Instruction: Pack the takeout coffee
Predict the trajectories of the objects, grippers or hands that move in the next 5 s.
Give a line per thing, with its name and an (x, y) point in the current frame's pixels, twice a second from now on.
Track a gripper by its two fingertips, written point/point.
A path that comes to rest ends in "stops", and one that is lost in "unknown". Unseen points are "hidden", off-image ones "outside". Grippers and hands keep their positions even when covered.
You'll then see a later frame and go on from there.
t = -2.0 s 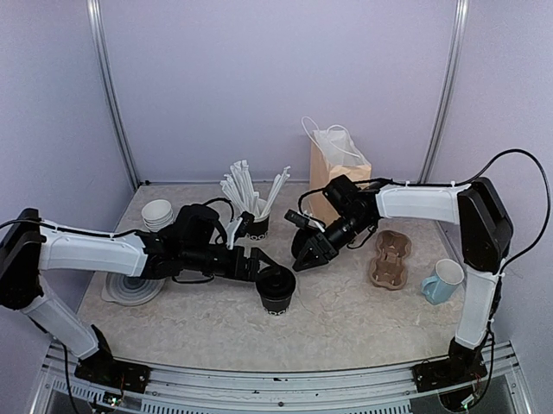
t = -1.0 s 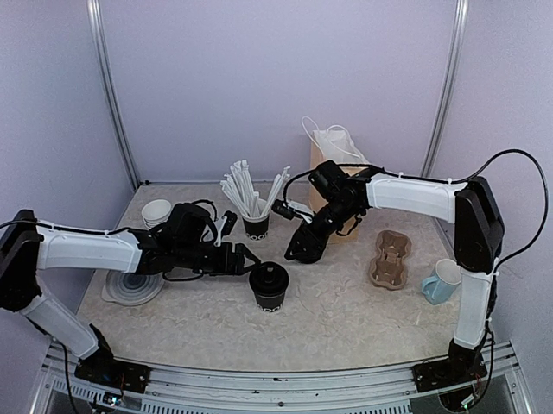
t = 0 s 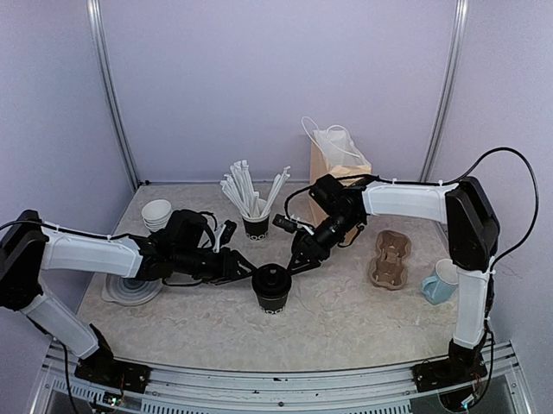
robot's left gripper: (247, 275)/(256, 272) (248, 274)/(257, 272) (243, 271)/(257, 270) (233, 270)/(248, 264) (239, 300)/(250, 293) (246, 304)/(256, 298) (244, 301)/(252, 295) (246, 300)/(253, 295) (247, 296)/(254, 292) stops
robot's right gripper: (288, 274)/(292, 268) (287, 273)/(292, 268) (287, 273)/(292, 267) (288, 277)/(293, 269) (287, 274)/(290, 267) (283, 278)/(287, 271) (280, 285)/(283, 280) (279, 288)/(282, 283) (279, 263)/(283, 258) stops

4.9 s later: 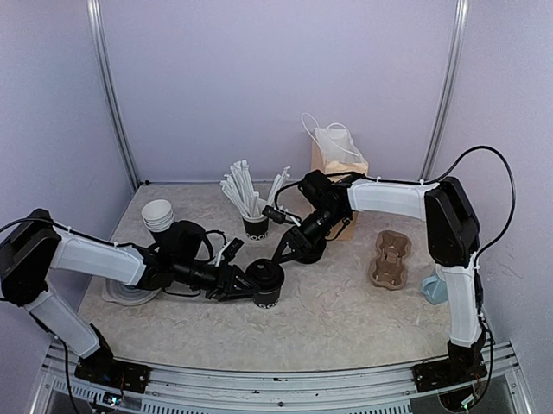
robot's left gripper: (249, 299)/(255, 295) (247, 293)/(258, 290) (226, 286)/(241, 285) (211, 266)/(229, 263) (223, 283)/(235, 277) (235, 289)/(246, 283) (237, 289)/(248, 285) (234, 267)/(251, 264) (222, 201)/(257, 207) (228, 155)/(265, 170) (263, 239)/(284, 262)
robot's right gripper: (275, 266)/(279, 262) (275, 263)/(280, 257) (280, 275)/(285, 268) (287, 280)/(289, 273) (283, 265)/(286, 260) (278, 273)/(282, 269) (279, 274)/(283, 271) (280, 274)/(285, 266) (296, 239)/(297, 229) (345, 207)/(341, 189) (352, 220)/(351, 199)

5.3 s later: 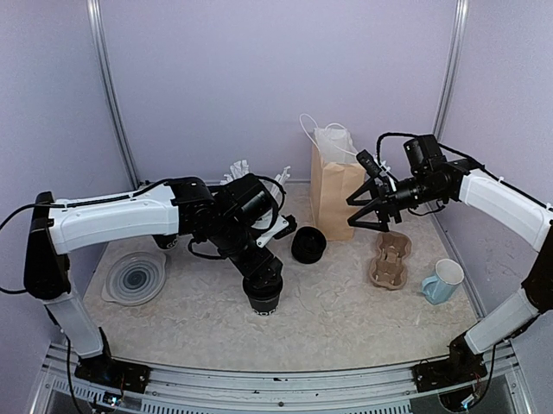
lidded black coffee cup: (263, 290) (263, 290) (260, 288) (258, 287) (255, 286) (224, 255) (203, 233) stops
robot's left gripper: (257, 261)/(278, 282) (257, 269)/(277, 289) (256, 264)/(280, 287) (255, 269)/(277, 291) (246, 266)/(266, 283) (190, 227)/(213, 235) (192, 216)/(214, 221) (184, 193)/(206, 198) (160, 208)/(176, 210) (163, 210)/(174, 212) (166, 213)/(171, 214)
robot's right gripper: (349, 222)/(349, 202) (348, 224)/(347, 205) (347, 224)/(345, 207) (347, 225)/(344, 208) (347, 225)/(344, 209) (346, 225)/(344, 209) (346, 225)/(344, 209) (346, 225)/(344, 209) (346, 227)/(344, 211) stops

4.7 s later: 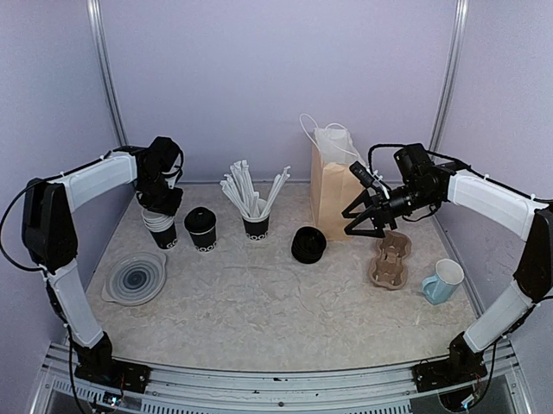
black paper cup with white interior: (159, 220) (157, 220) (159, 217) (162, 216) (167, 215) (162, 213) (157, 209) (187, 212) (229, 217) (257, 241) (259, 304)
robot's left gripper: (165, 212)/(174, 214) (167, 213)/(169, 214) (167, 208)/(168, 208) (172, 207)/(172, 207) (171, 204)/(172, 204) (171, 198)/(171, 198) (169, 201)/(170, 201) (168, 198)/(169, 198) (186, 155)/(187, 155) (262, 257)/(262, 258) (269, 298)/(272, 304)
robot's right gripper: (346, 231)/(344, 215) (346, 231)/(344, 215) (346, 230)/(344, 215) (346, 230)/(344, 215) (344, 229)/(342, 215) (341, 231)/(338, 217) (341, 231)/(338, 217) (341, 231)/(338, 217) (341, 228)/(339, 212) (343, 240)/(346, 223) (320, 261)/(323, 246)

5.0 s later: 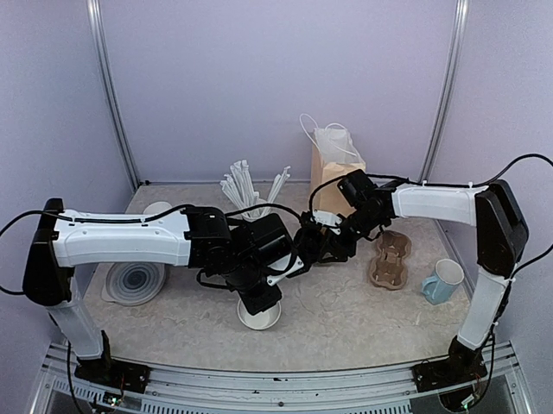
black paper cup with white interior: (259, 309) (255, 300) stops
black plastic lid: (308, 241) (308, 241) (308, 241) (309, 241) (308, 235) (305, 215) (303, 194) (305, 202) (306, 202) (297, 196) (262, 228)
robot's left gripper: (269, 299)/(273, 305) (268, 291)/(276, 304) (201, 199)/(241, 214) (209, 205)/(249, 219) (211, 207)/(250, 221) (225, 213)/(260, 229) (250, 205)/(277, 235) (287, 191)/(312, 225) (295, 196)/(315, 224) (292, 201)/(310, 224) (238, 233)/(259, 247)
robot's right gripper: (319, 261)/(322, 246) (308, 256)/(312, 242) (304, 258)/(308, 246) (303, 253)/(306, 248) (305, 248)/(306, 247) (304, 242)/(305, 241) (311, 204)/(311, 204) (318, 209)/(316, 208) (319, 210)/(317, 210) (327, 215)/(316, 209) (324, 227)/(322, 218)

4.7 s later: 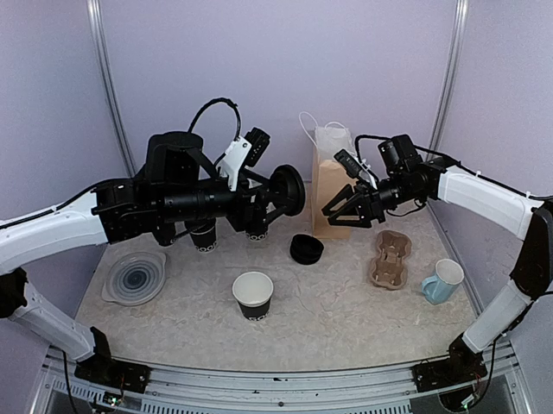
black plastic lid: (288, 190) (241, 260) (247, 275) (250, 280) (253, 283) stops
robot's left gripper: (272, 187)/(292, 205) (224, 252)/(245, 266) (232, 268)/(253, 283) (236, 272)/(257, 288) (238, 274)/(258, 291) (242, 275)/(264, 295) (235, 248)/(265, 272) (219, 276)/(245, 278) (232, 276)/(252, 275) (238, 284)/(253, 282) (241, 286)/(253, 285)
robot's right gripper: (330, 221)/(324, 213) (316, 236)/(314, 227) (311, 250)/(308, 239) (311, 251)/(308, 240) (310, 252)/(307, 241) (310, 255)/(307, 244) (309, 259)/(307, 250) (294, 294)/(292, 289) (282, 291)/(281, 288) (275, 289)/(275, 288) (273, 290)/(275, 291)

